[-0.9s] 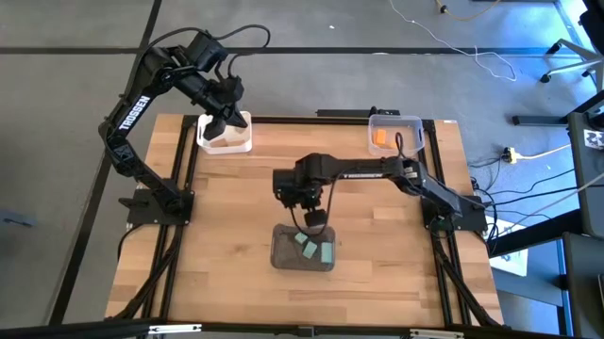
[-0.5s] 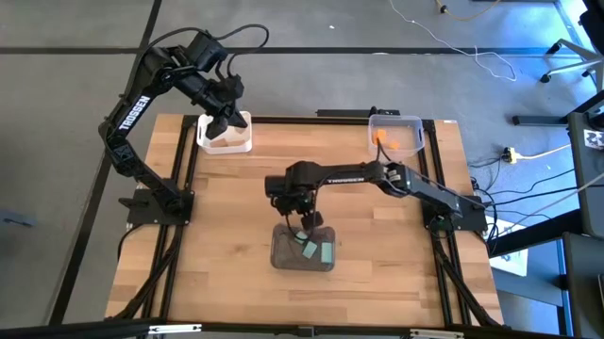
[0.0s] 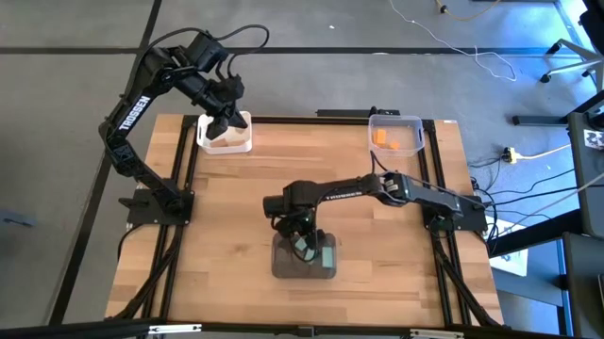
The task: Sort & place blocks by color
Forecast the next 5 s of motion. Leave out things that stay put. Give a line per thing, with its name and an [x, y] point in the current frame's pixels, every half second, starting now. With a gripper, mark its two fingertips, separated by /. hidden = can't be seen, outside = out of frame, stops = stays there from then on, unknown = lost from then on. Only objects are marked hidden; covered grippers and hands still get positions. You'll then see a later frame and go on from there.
dark gray container: [304, 255] [308, 286] stops
robot's left gripper: [247, 126]/[247, 126] [247, 126]/[247, 126] [235, 124]/[235, 124] [210, 131]/[210, 131] [200, 145]/[200, 145] [193, 153]/[193, 153] [198, 152]/[198, 152] [221, 149]/[221, 149] [230, 152]/[230, 152] [235, 156]/[235, 156] [235, 156]/[235, 156]
robot's right gripper: [304, 235]/[304, 235] [306, 261]/[306, 261] [315, 233]/[315, 233] [320, 194]/[320, 194] [364, 157]/[364, 157] [419, 149]/[419, 149] [443, 155]/[443, 155] [458, 163]/[458, 163] [460, 169]/[460, 169] [446, 176]/[446, 176] [424, 184]/[424, 184]

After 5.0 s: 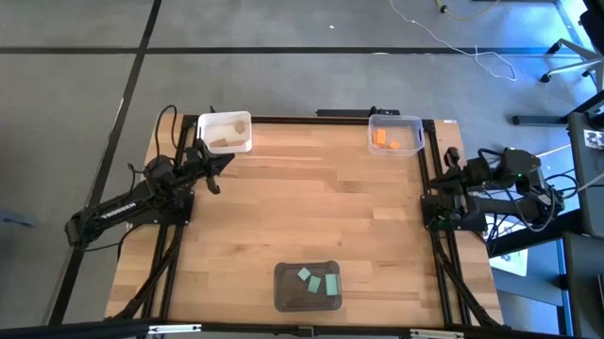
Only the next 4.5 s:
robot's right gripper: [424, 184]/[424, 184] [455, 169]/[455, 169] [403, 184]/[403, 184] [380, 194]/[380, 194] stops

